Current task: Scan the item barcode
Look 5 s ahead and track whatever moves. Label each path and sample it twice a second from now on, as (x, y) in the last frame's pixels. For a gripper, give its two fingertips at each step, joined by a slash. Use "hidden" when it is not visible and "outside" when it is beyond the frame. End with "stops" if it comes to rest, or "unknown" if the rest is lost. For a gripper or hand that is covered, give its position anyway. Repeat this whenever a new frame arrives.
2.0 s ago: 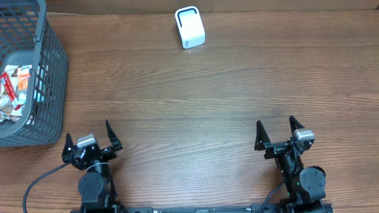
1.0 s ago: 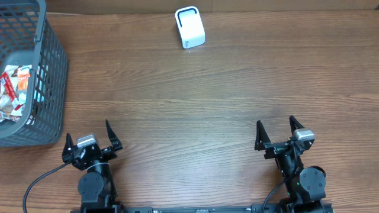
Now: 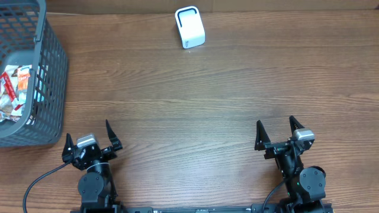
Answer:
robot's left gripper: (71, 134)/(103, 123) (71, 134)/(103, 123) (71, 134)/(103, 123) (71, 134)/(103, 123) (71, 134)/(103, 123) (71, 134)/(103, 123) (71, 134)/(103, 123) (67, 133)/(99, 121) (92, 125)/(125, 123) (81, 117)/(119, 117) (75, 53)/(116, 55)

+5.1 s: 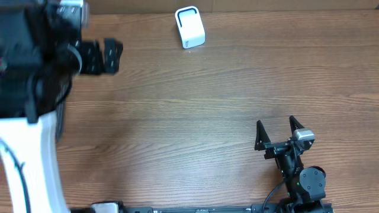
teal and orange packet: hidden (30, 85) (30, 85) (30, 85) (30, 85) (30, 85) (27, 81) hidden (76, 37) (190, 72) (221, 91)
robot's left gripper: (78, 41)/(118, 42) outside/(42, 25) outside (7, 84)/(37, 75) (21, 90)/(47, 82) (32, 93)/(47, 88) (25, 86)/(38, 82) outside (73, 44)/(91, 43) (180, 72)/(195, 80) (212, 92)/(223, 100)

